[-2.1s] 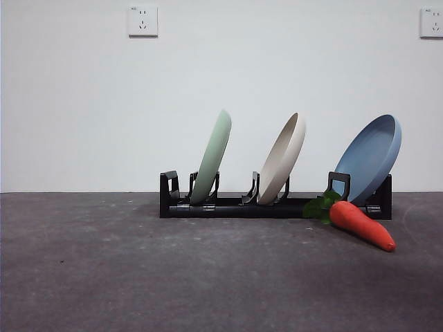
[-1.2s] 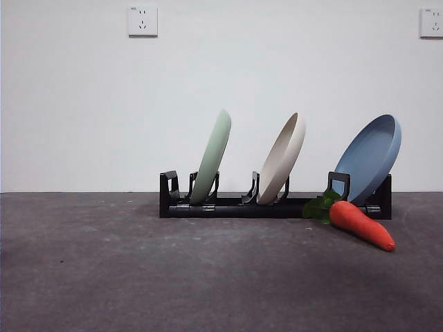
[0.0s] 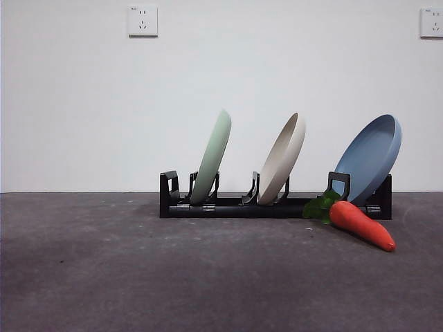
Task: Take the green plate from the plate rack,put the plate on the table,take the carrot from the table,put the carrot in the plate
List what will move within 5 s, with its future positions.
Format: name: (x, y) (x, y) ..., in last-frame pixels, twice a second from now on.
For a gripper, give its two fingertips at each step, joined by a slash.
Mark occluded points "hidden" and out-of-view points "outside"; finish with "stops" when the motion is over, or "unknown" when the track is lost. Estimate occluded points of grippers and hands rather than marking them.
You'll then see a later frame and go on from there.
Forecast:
green plate: (211, 156) (211, 156) (211, 156) (211, 156) (211, 156) (211, 155) (207, 98) (184, 50) (206, 110) (247, 219) (247, 236)
left gripper: outside outside outside (200, 112)/(239, 98) (211, 138)/(234, 133) (214, 137)/(224, 137) (211, 73)/(221, 74) (194, 23)/(202, 21) (222, 104)/(228, 95) (262, 236)/(272, 224) (259, 210)/(279, 211)

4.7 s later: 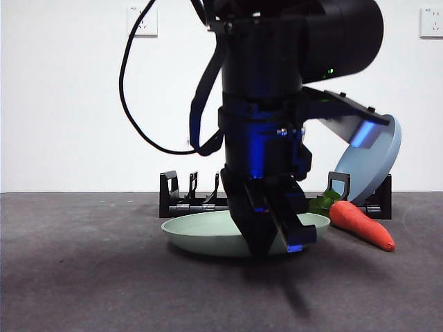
orange carrot with green leaves: (352, 221) (352, 221) (352, 221) (352, 221) (354, 213) (325, 209) (234, 223) stops
left gripper: (260, 257)/(271, 243) (259, 181)/(284, 191) outside outside outside outside outside outside outside outside outside
right gripper: outside outside (350, 147)/(405, 165) (331, 192)/(383, 197) (330, 212)/(368, 209) (311, 212)/(335, 206) (221, 223)/(252, 218) (240, 169)/(292, 180) (369, 28)/(419, 77) outside outside

